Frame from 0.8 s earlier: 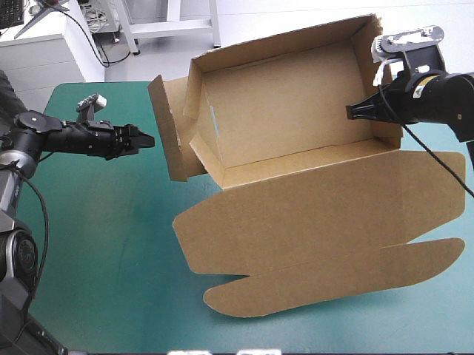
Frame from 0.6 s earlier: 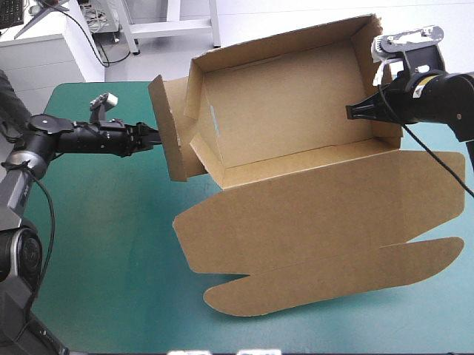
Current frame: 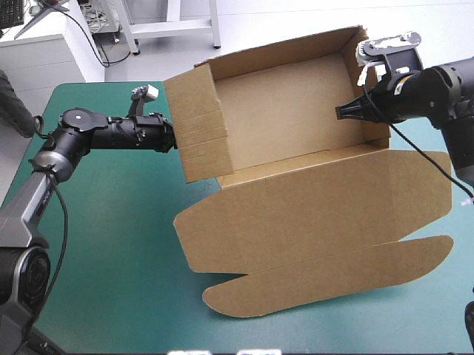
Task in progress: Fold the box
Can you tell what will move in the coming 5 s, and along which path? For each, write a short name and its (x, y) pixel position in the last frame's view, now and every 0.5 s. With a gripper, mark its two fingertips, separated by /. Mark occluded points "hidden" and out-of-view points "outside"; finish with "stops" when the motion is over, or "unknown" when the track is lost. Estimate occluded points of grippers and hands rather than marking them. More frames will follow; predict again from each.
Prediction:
brown cardboard box: (304, 177) (304, 187) (299, 190) (269, 195) (249, 204) (252, 216) (255, 214) (259, 210) stops
left gripper: (199, 132)/(199, 137) (205, 124)/(205, 130) (215, 126)/(214, 133) (196, 125)/(197, 130) (175, 126)/(178, 129) (181, 135)/(185, 137) (188, 143)/(192, 144) (188, 151)/(198, 156) (176, 143)/(194, 147) (133, 161)/(145, 164) (80, 190)/(81, 193)
right gripper: (361, 102)/(367, 101) (351, 106)/(357, 105) (344, 108)/(350, 107) (316, 115)/(322, 114) (295, 123)/(301, 122) (296, 130)/(301, 130) (296, 137)/(301, 136) (293, 138)/(303, 135) (292, 131)/(307, 126) (290, 127)/(308, 122) (288, 127)/(307, 122)

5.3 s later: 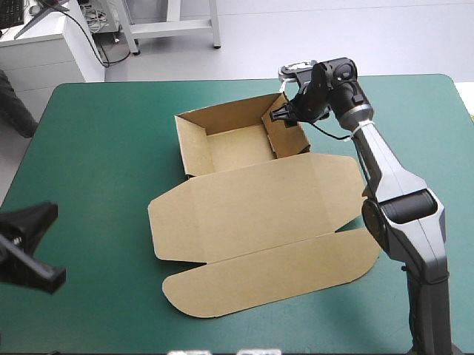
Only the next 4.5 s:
brown cardboard box: (261, 209) (262, 208) (300, 188) (383, 167) (391, 176) stops
left gripper: (53, 205)/(48, 208) (77, 299)/(82, 302) (80, 303)/(85, 306) (76, 300)/(81, 303) (76, 298)/(81, 301) (73, 297)/(78, 299) (73, 297)/(78, 299) (73, 298)/(78, 301) (76, 297)/(81, 300) (92, 296)/(98, 299)
right gripper: (287, 126)/(307, 121) (293, 137)/(301, 135) (340, 123)/(345, 123) (444, 118)/(449, 119) (454, 132)/(462, 134) (450, 135)/(468, 138) outside (364, 155)/(370, 153) (399, 252)/(404, 250) (391, 275)/(397, 272)

